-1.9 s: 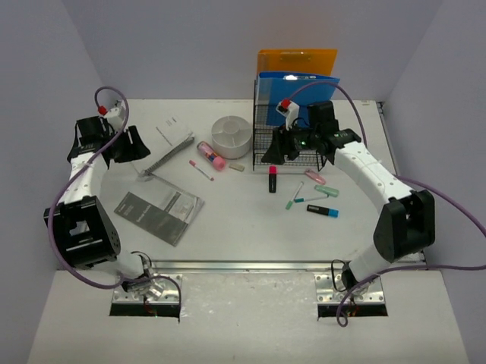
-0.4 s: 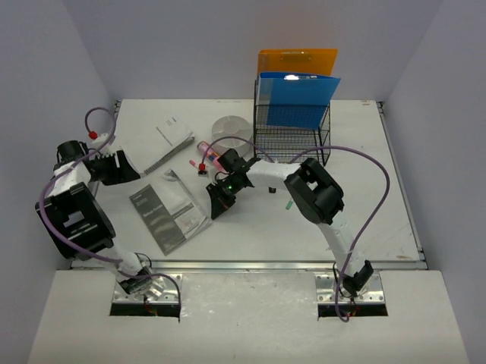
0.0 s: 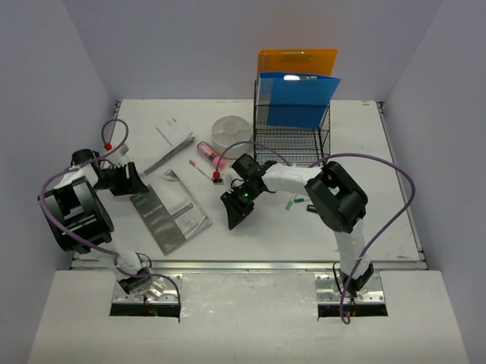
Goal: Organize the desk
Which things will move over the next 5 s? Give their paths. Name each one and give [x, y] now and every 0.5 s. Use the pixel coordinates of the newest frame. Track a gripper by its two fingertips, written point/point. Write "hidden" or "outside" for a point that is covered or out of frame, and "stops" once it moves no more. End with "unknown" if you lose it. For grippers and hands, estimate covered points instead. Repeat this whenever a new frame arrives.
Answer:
grey setup guide booklet: [170, 212] [170, 212] [175, 211] [177, 211] [178, 211] [188, 188] [200, 174] [204, 174] [216, 168] [263, 128] [292, 104]
robot's left gripper: [139, 191]/[148, 191] [125, 204]/[134, 200] [136, 207]/[142, 200] [160, 195]/[165, 191] [166, 192]/[168, 191] [168, 171]/[168, 171] [190, 161]/[191, 162] [193, 159]/[193, 159] [203, 154]/[204, 154] [255, 120]/[256, 121] [288, 85]/[289, 86]
robot's right gripper: [230, 227]/[233, 224] [192, 184]/[198, 180] [195, 199]/[201, 196] [193, 212]/[194, 212] [199, 214]/[199, 214] [205, 190]/[205, 190] [224, 177]/[236, 163] [222, 155]/[228, 142] [228, 147]/[228, 147] [276, 113]/[277, 113] [315, 82]/[315, 81]

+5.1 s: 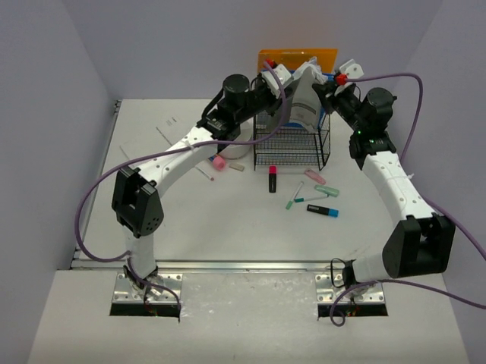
grey setup guide booklet: [295, 102] [297, 99] [293, 104] [296, 111] [300, 117] [301, 122] [301, 128] stops
white spiral-bound booklet: [157, 146] [157, 146] [157, 146] [157, 146] [157, 146] [157, 146] [157, 146] [157, 145] [151, 142] [136, 139] [132, 127]
robot's left gripper: [290, 86]/[291, 87] [291, 84]/[291, 85] [285, 87]/[285, 88] [272, 80]/[279, 89] [224, 60]/[241, 68] [134, 116]/[149, 113] [151, 143]/[164, 147] [162, 156]/[174, 162] [160, 152]/[162, 153] [146, 144]/[146, 144] [141, 122]/[141, 122]
robot's right gripper: [316, 82]/[317, 82] [317, 83]/[318, 82] [315, 91]/[316, 90] [306, 101]/[321, 87] [315, 81]/[339, 66] [317, 81]/[342, 65] [307, 111]/[325, 103] [304, 113]/[321, 108] [278, 126]/[294, 119] [244, 126]/[260, 127] [201, 116]/[218, 118]

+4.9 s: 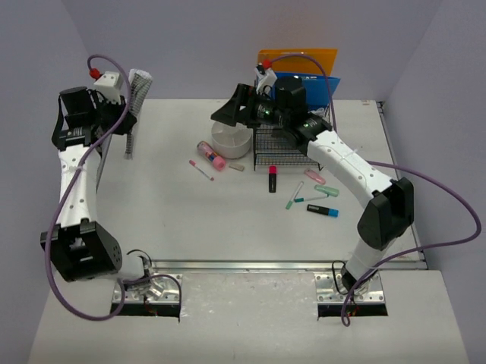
grey setup guide booklet: [301, 129] [301, 129] [301, 129] [301, 129] [301, 129] [301, 129] hidden [301, 126] [300, 122] [299, 117] [299, 115]
white spiral-bound booklet: [124, 125] [165, 134] [186, 143] [187, 142] [214, 139] [253, 136] [281, 145] [301, 111] [301, 101] [299, 100] [287, 110]
robot's left gripper: [135, 120]/[135, 120] [160, 139]/[160, 139] [183, 148]/[184, 148] [192, 148]/[192, 148] [203, 151]/[206, 153] [200, 150]/[212, 161] [206, 149]/[218, 158] stops
robot's right gripper: [214, 116]/[230, 118] [185, 126]/[202, 127] [174, 131]/[191, 131] [173, 128]/[192, 130] [189, 134]/[191, 134] [256, 128]/[256, 128] [291, 142]/[291, 142] [311, 111]/[311, 111] [314, 91]/[314, 90] [312, 95]/[312, 95] [307, 106]/[312, 91]

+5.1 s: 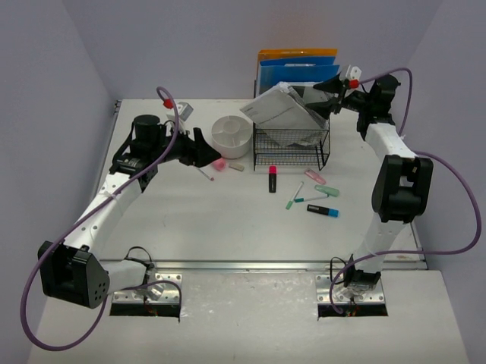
grey setup guide booklet: [299, 115] [301, 120] [301, 125] [302, 126] [302, 126] [302, 126] [302, 122] [303, 119] [303, 121] [302, 126] [302, 126]
white spiral-bound booklet: [283, 114] [283, 116] [284, 122] [282, 124] [275, 124] [282, 123] [296, 122] [302, 124] [302, 128] stops
robot's left gripper: [207, 150]/[219, 156] [206, 155]/[218, 161] [205, 154]/[217, 161] [205, 156]/[217, 163] [202, 162]/[214, 169] [200, 163]/[212, 170] [200, 163]/[212, 170] [194, 162]/[209, 166] [177, 144]/[191, 142] [209, 145]/[210, 161] [216, 161]/[211, 171]
robot's right gripper: [308, 104]/[314, 87] [293, 102]/[298, 84] [276, 103]/[280, 83] [247, 119]/[247, 101] [251, 123]/[250, 113] [251, 115]/[251, 115] [273, 96]/[273, 96] [293, 101]/[302, 80] [302, 96]/[323, 76] [301, 135]/[321, 120] [299, 138]/[318, 125]

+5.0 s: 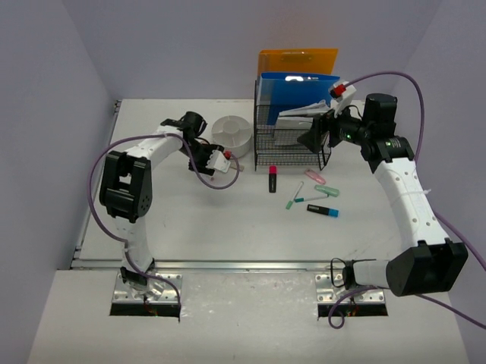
robot's left gripper: [216, 162]/[210, 172] [223, 159]/[217, 168] [223, 160]/[216, 168] [223, 162]/[216, 168] [228, 159]/[223, 167] [226, 117]/[230, 126] [227, 92]/[233, 99] [226, 103]/[232, 109] [221, 105]/[231, 115] [191, 98]/[202, 99] [187, 168]/[193, 166]
robot's right gripper: [299, 137]/[318, 125] [299, 141]/[318, 128] [299, 142]/[317, 129] [298, 142]/[316, 130] [299, 142]/[317, 129] [299, 142]/[317, 129] [298, 142]/[317, 130] [299, 142]/[317, 130] [299, 142]/[317, 130] [298, 143]/[317, 134] [306, 137]/[329, 134]

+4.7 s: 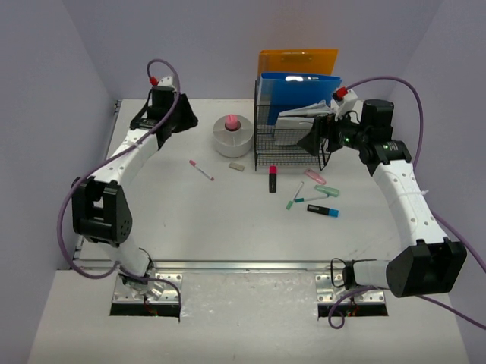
white pen with pink cap: [201, 170] [207, 157] [208, 155] [207, 155] [207, 155] [205, 157] [202, 161] [201, 160] [205, 134] hidden hidden
robot's left gripper: [187, 123]/[195, 121] [186, 167]/[194, 165] [184, 163]/[198, 157] [190, 140]/[200, 135] [190, 147]/[200, 143] [196, 149]/[199, 148] [196, 150]/[196, 149] [194, 151]/[194, 150] [194, 118]/[195, 117] [204, 93]/[205, 93] [207, 95]/[208, 95]
robot's right gripper: [299, 142]/[319, 134] [307, 139]/[330, 137] [306, 141]/[329, 139] [306, 142]/[329, 139] [306, 143]/[329, 139] [305, 145]/[328, 141] stops

